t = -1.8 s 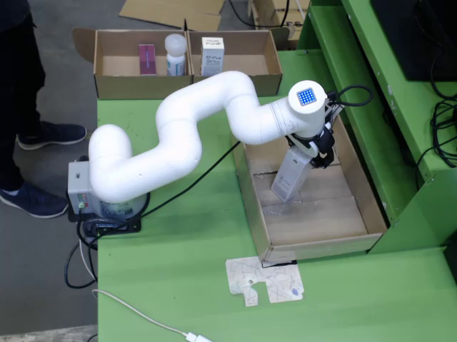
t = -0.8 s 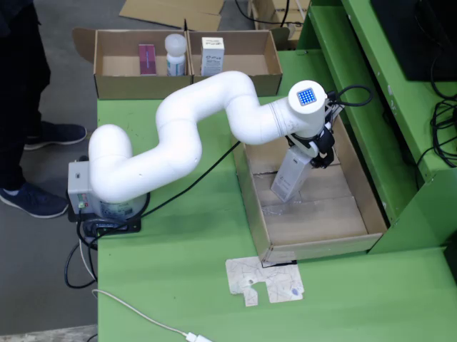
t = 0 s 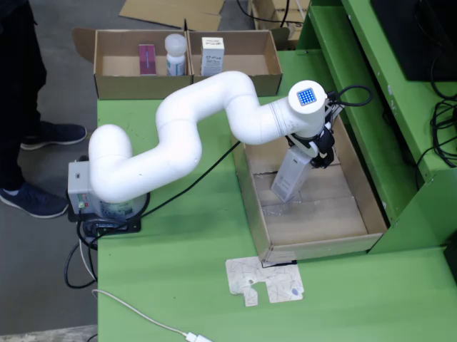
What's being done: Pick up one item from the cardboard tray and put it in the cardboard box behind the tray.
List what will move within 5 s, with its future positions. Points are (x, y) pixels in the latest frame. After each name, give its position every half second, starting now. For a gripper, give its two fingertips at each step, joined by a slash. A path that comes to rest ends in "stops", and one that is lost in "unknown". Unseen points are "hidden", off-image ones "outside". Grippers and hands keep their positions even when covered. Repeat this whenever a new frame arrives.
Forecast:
long white carton: (292, 173) (292, 173) (292, 173) (291, 173) (297, 171) (306, 165) (316, 157) (318, 152) (308, 152) stops
black robot gripper: (293, 148)/(313, 165) (293, 148)/(313, 165) (293, 148)/(313, 165) (292, 149)/(312, 166) (297, 146)/(317, 163) (305, 140)/(325, 156) (313, 132)/(333, 148) (314, 127)/(334, 143) (306, 128)/(326, 143) stops

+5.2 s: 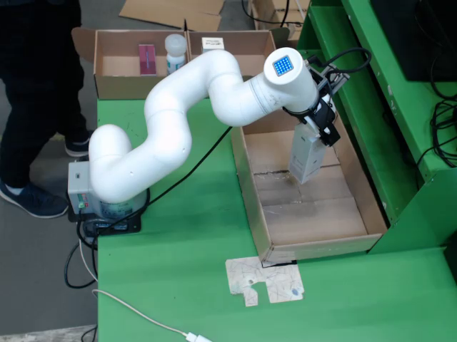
long white carton: (308, 152) (295, 153) (282, 160) (255, 165) (228, 170) (213, 157) (208, 145) (206, 138) (203, 132) (199, 126) (192, 122)
black robot gripper: (306, 128)/(326, 143) (293, 129)/(315, 145) (280, 133)/(301, 150) (255, 139)/(275, 155) (229, 145)/(250, 160) (214, 133)/(235, 149) (209, 123)/(230, 140) (206, 115)/(227, 133) (203, 108)/(224, 125) (198, 102)/(220, 119) (192, 97)/(213, 114)

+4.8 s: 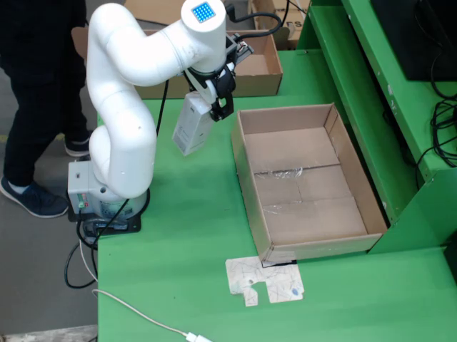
long white carton: (194, 123) (188, 120) (188, 120) (188, 120) (188, 120) (188, 120) (188, 120) (188, 117) (186, 110) (182, 98) (179, 84)
black robot gripper: (193, 99)/(215, 116) (189, 95)/(210, 112) (189, 95)/(210, 112) (189, 95)/(210, 112) (189, 95)/(210, 112) (189, 95)/(210, 112) (189, 95)/(210, 112) (187, 92)/(209, 110) (184, 85)/(205, 102) (179, 73)/(201, 90) (176, 59)/(198, 76)

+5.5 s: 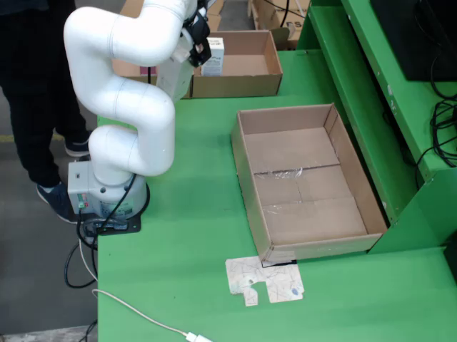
long white carton: (176, 70) (180, 60) (190, 56) (196, 47) (196, 32) (196, 16) (198, 13) (200, 10) (201, 9) (201, 9) (208, 9)
black robot gripper: (173, 45)/(194, 61) (177, 34)/(199, 50) (186, 29)/(209, 45) (192, 22)/(214, 36) (192, 11)/(214, 20) (193, 0)/(215, 5) outside outside outside outside outside

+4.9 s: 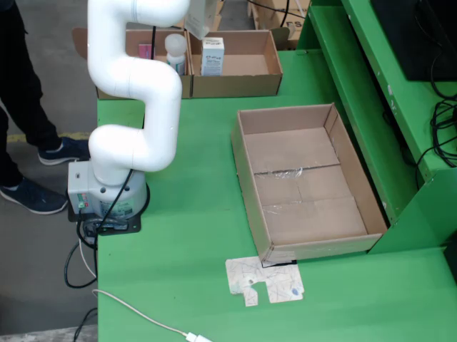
long white carton: (201, 9) (236, 11) (251, 1) (243, 2) (245, 7) (247, 13) (245, 21) (232, 26) (217, 21) (214, 20) (213, 21)
black robot gripper: outside outside outside outside outside outside outside (230, 0)/(253, 13) (221, 0)/(241, 12) stops

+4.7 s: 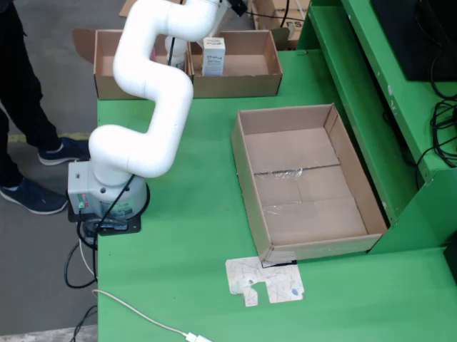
long white carton: (214, 20) (213, 22) (213, 22) (213, 21) (213, 20) (215, 19) (216, 18) (216, 18) (216, 18) (226, 28) (243, 49)
black robot gripper: (219, 0)/(239, 11) (219, 0)/(240, 12) (219, 0)/(240, 12) (217, 0)/(238, 10) (216, 0)/(238, 9) (216, 0)/(238, 7) (216, 0)/(238, 6) (216, 0)/(238, 6) (216, 0)/(238, 6) (213, 0)/(241, 8) (207, 0)/(247, 12)

